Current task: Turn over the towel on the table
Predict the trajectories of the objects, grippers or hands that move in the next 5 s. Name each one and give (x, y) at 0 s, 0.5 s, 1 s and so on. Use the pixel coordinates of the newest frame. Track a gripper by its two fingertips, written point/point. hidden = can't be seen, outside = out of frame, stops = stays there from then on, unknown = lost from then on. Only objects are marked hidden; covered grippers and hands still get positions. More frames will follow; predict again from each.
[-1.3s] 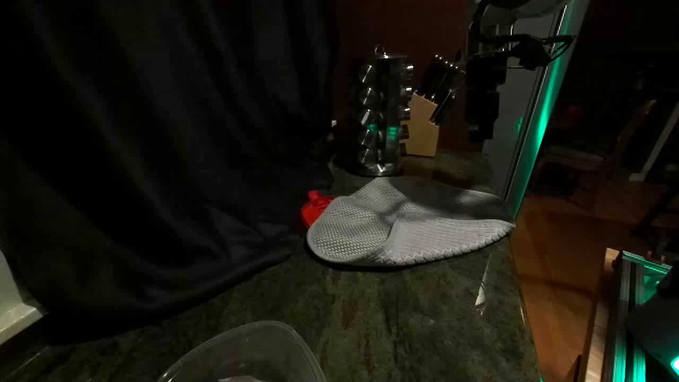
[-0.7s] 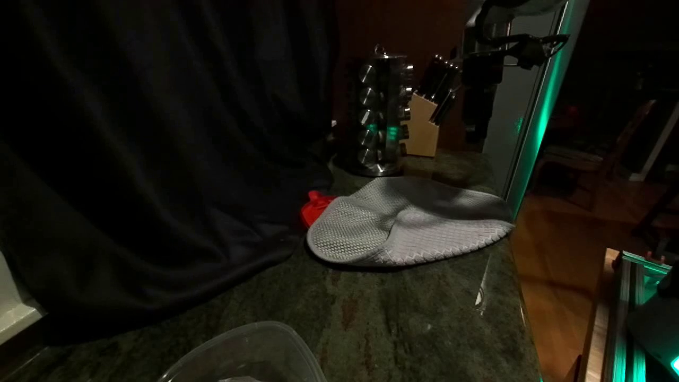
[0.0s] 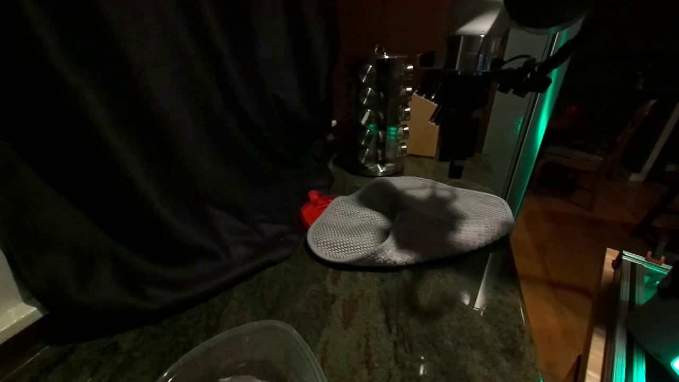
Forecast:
gray waffle-textured towel: (408, 222) (408, 222) (408, 222) (408, 222) (408, 222) (408, 222) (408, 223) (405, 209) (400, 185) (394, 157) (387, 128)
black robot gripper: (455, 177)/(441, 161) (450, 185)/(435, 168) (441, 200)/(423, 185) (429, 211)/(412, 197) (416, 222)/(401, 209) (411, 224)/(400, 213) (415, 215)/(408, 209) (409, 176)/(405, 171) (394, 110)/(390, 106) (384, 71)/(380, 67) outside

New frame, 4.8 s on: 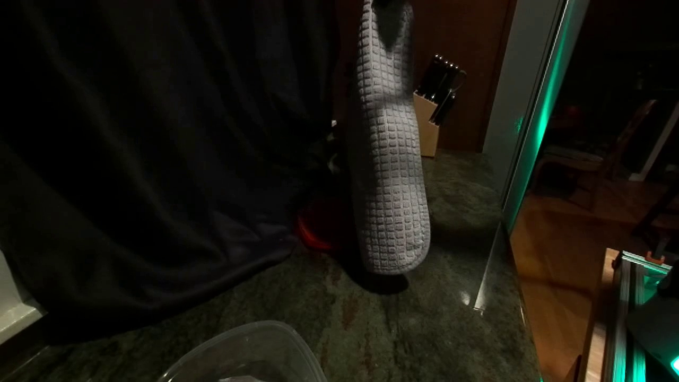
gray waffle-textured towel: (387, 138) (378, 133) (357, 146) (322, 162) (306, 188) (327, 230) (343, 256) (360, 283) (360, 286) stops
black robot gripper: outside outside outside outside outside (349, 77)/(344, 72) (386, 141)/(382, 135) (424, 205)/(421, 199) (440, 184)/(431, 178) (455, 158)/(439, 151) (466, 139)/(446, 132)

